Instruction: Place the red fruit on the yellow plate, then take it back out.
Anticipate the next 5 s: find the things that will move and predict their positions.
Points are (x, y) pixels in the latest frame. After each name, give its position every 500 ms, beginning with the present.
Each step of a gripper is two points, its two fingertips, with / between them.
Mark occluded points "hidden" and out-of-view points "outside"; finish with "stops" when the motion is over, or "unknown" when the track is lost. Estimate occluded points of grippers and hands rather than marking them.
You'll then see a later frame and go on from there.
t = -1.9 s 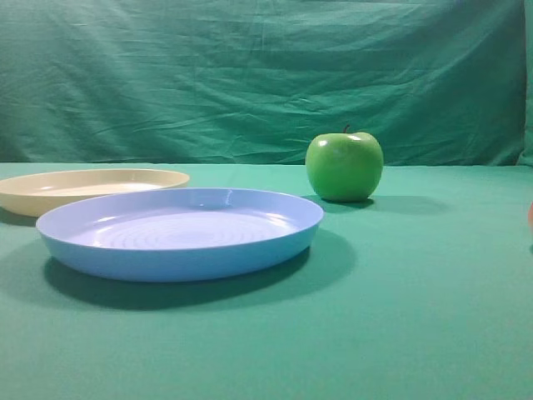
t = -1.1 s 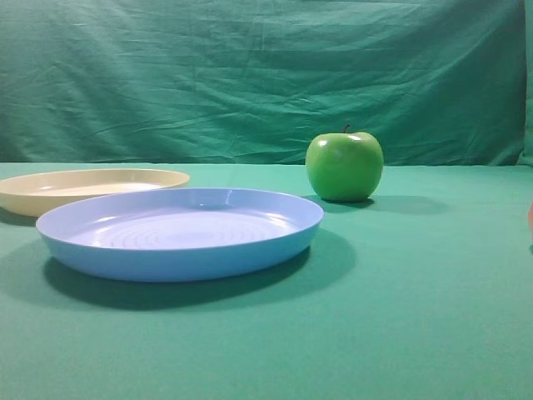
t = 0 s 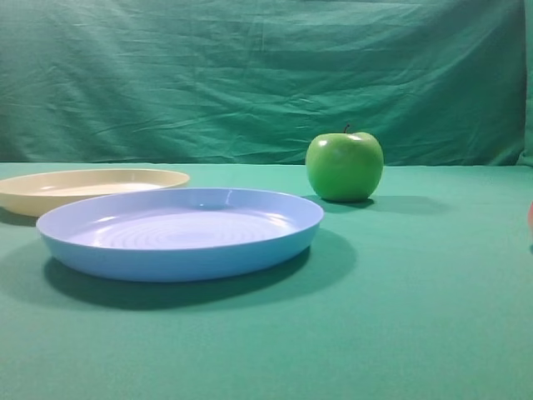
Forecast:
red fruit: (530, 218) (530, 218) (530, 218) (530, 218) (530, 218) hidden hidden (191, 59) (105, 140) (91, 175) (90, 176)
black gripper: outside outside outside outside outside outside outside (175, 78)/(211, 67) (77, 156)/(134, 146) (60, 168)/(148, 168) outside

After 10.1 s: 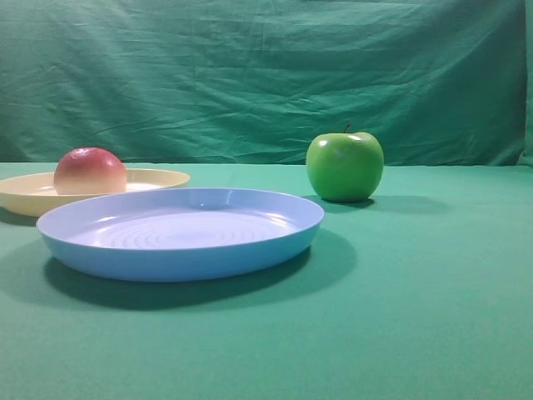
black gripper: outside outside outside outside (100, 86)/(113, 88) (47, 111)/(119, 116) (45, 172)/(123, 168) (57, 193)/(123, 187) outside outside outside

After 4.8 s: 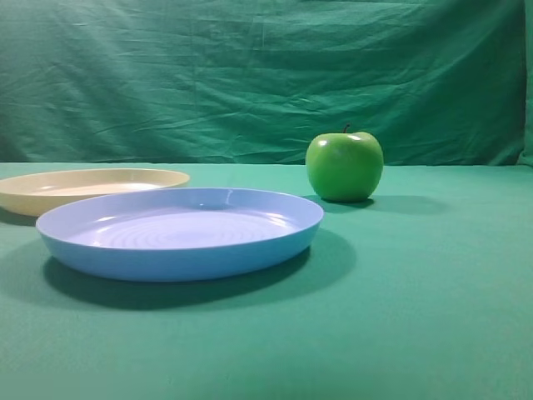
red fruit: hidden (525, 86) (518, 171) (523, 201) (525, 219) stops

